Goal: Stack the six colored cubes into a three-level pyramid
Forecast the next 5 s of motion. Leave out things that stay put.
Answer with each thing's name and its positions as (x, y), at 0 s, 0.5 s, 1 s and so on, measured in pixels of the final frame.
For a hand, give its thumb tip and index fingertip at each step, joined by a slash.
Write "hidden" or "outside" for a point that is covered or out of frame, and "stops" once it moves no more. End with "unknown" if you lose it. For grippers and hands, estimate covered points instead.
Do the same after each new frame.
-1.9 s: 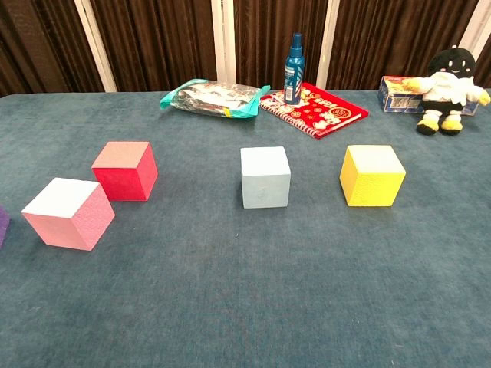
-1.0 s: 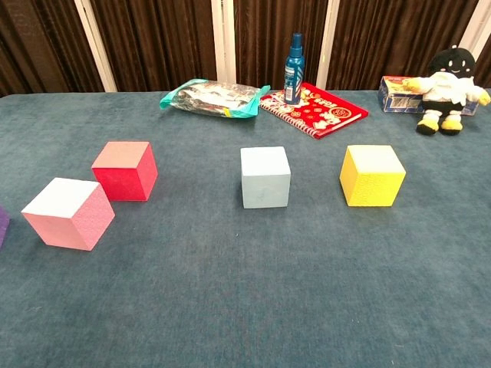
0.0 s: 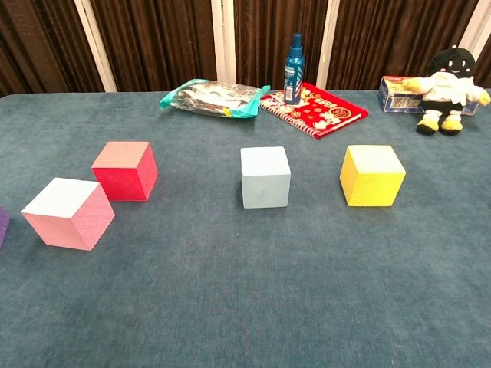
red cube: (125, 171) (125, 171) (125, 171) (125, 171) (125, 171) (125, 171) (131, 170) (156, 163) (189, 166) (206, 172) (215, 177)
left robot hand: outside (0, 188)/(25, 101) (28, 176)/(79, 83) (79, 162)/(125, 88) (112, 161)/(155, 100) (118, 177)/(161, 118) (127, 181)/(169, 123) (156, 173)/(192, 112) (192, 176)/(225, 114) (210, 182)/(239, 119) (220, 187)/(248, 126)

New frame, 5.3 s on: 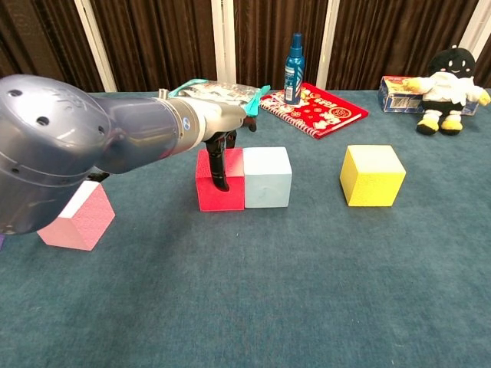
robot's left hand: (234, 165) (240, 164) (243, 164) (239, 164) (240, 155) (231, 143) (232, 148) (240, 145) (246, 146) stops

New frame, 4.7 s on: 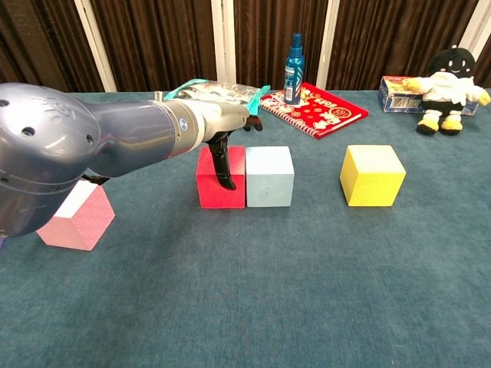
yellow cube: (372, 176) (372, 176) (372, 176) (372, 176) (372, 176) (372, 176) (372, 176) (373, 177) (363, 171) (345, 167) (329, 167)
left robot hand: (234, 189)/(261, 130) (232, 186)/(259, 122) (180, 141)/(207, 66) (40, 135)/(75, 47) outside outside outside outside outside outside outside
right robot hand: outside outside outside outside (465, 168)/(425, 95) (421, 173)/(387, 113) (393, 181)/(364, 127) (383, 184)/(359, 133) (372, 178)/(348, 125) (353, 175)/(330, 119) (336, 175)/(313, 121)

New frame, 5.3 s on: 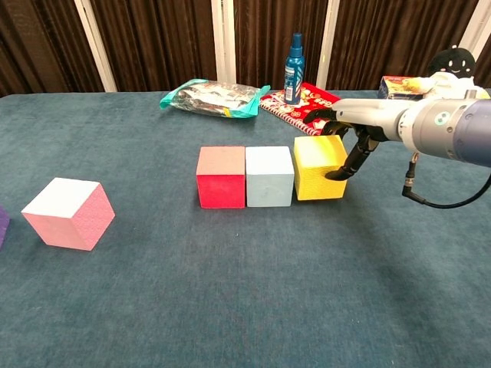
yellow cube: (320, 168) (314, 171) (310, 173) stops
right robot hand: (326, 176)/(304, 122) (321, 179)/(298, 125) (316, 182)/(293, 129) (314, 184)/(291, 131) (312, 185)/(289, 132) (314, 185)/(291, 132) (320, 188)/(296, 134) (342, 188)/(317, 131) (366, 200)/(339, 141) (401, 200)/(372, 137) (457, 195)/(424, 123)

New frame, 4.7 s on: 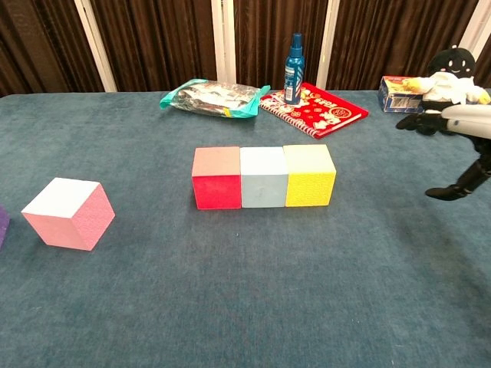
pink cube: (70, 214) (70, 214) (70, 214) (70, 214) (70, 214) (67, 215) (79, 188) (111, 152) (174, 121) (231, 123) (265, 127)
left robot hand: outside outside outside (35, 222)/(98, 143) (46, 225)/(108, 150) (52, 232)/(116, 159) (68, 200)/(123, 127) (105, 160)/(152, 87) (174, 125)/(212, 57) (236, 125)/(260, 61) (271, 129)/(287, 67)
right robot hand: (426, 192)/(397, 127) (476, 194)/(445, 118) (489, 179)/(475, 102) (489, 174)/(474, 97) (489, 172)/(473, 94) (489, 172)/(473, 94) (489, 171)/(472, 93) (489, 170)/(472, 93) outside outside outside

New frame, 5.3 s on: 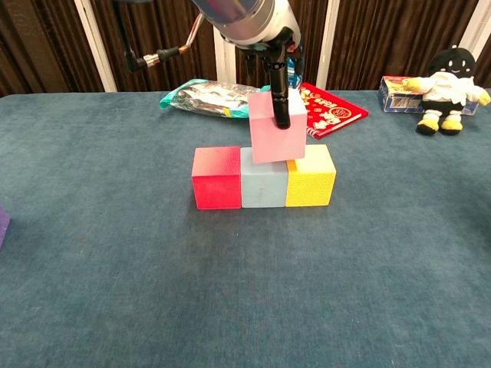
pink cube: (278, 126) (285, 130) (285, 131) (287, 132) (290, 134) (291, 135) (292, 137) stops
left robot hand: (285, 128)/(299, 73) (292, 133)/(307, 70) (293, 133)/(307, 71) (295, 134)/(309, 75) (297, 137)/(311, 80) (298, 138)/(312, 82) (299, 140)/(313, 86) (300, 141)/(314, 88) (299, 142)/(314, 90) (294, 143)/(310, 92) (280, 140)/(296, 90)

